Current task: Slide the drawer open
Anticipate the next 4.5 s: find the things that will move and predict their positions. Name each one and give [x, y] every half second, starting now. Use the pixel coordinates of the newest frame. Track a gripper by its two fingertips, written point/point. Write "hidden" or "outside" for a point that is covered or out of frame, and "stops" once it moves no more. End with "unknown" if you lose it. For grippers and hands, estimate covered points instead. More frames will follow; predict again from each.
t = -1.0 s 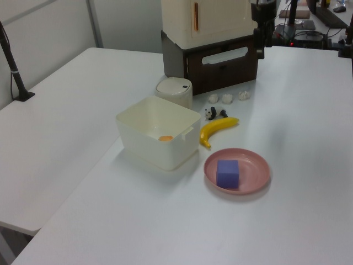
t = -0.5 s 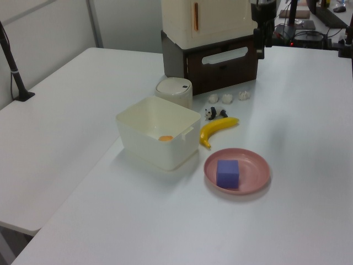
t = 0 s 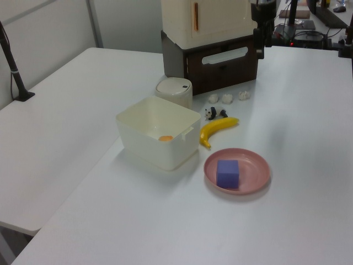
dark brown wooden drawer with white handle: [222, 56] [222, 56] [222, 56] [222, 56] [222, 56] [222, 56] [222, 56] [227, 62] [231, 65] [232, 66]
gripper: [268, 47]/[261, 58] [255, 48]/[249, 59] [243, 39]/[246, 52] [234, 52]/[237, 64] [230, 55]/[234, 66] [229, 57]/[232, 67] [226, 59]/[229, 68] [231, 67]/[234, 74] [248, 73]/[253, 82] [259, 59]/[262, 70]

